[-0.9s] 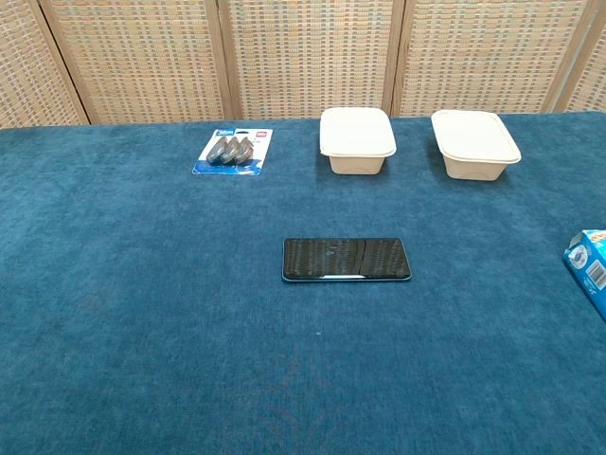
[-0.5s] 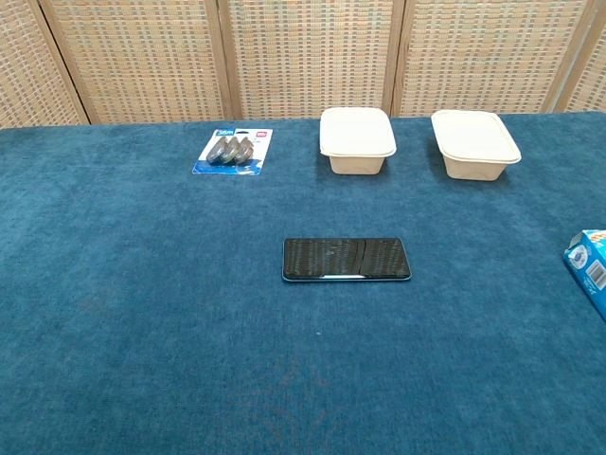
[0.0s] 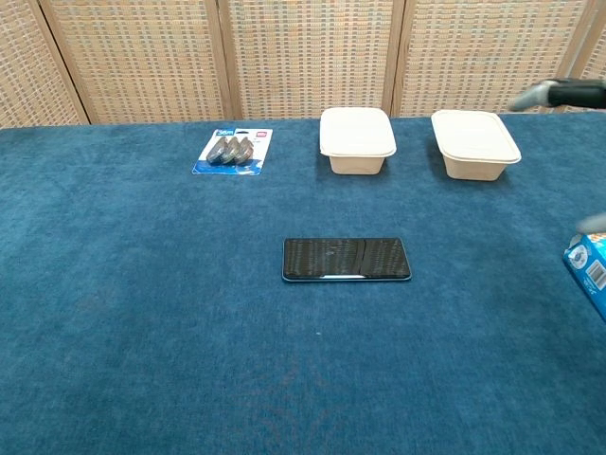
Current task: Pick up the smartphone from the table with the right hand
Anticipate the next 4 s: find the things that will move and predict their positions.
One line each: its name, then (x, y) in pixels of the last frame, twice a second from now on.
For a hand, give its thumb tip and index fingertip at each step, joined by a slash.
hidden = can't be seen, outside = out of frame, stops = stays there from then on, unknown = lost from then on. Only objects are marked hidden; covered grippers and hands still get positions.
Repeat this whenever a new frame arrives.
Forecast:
light blue smartphone: (346, 260) (346, 260) (346, 260) (346, 260) (346, 260) (342, 262) (321, 245) (313, 227) (365, 230)
right robot hand: (578, 227)/(511, 106) (377, 247)/(340, 182) (338, 283)/(317, 226) (321, 289)/(302, 229) (311, 289)/(296, 237) (306, 290)/(292, 240) (287, 260)/(276, 204) (304, 222)/(296, 162) (385, 227)/(361, 149)

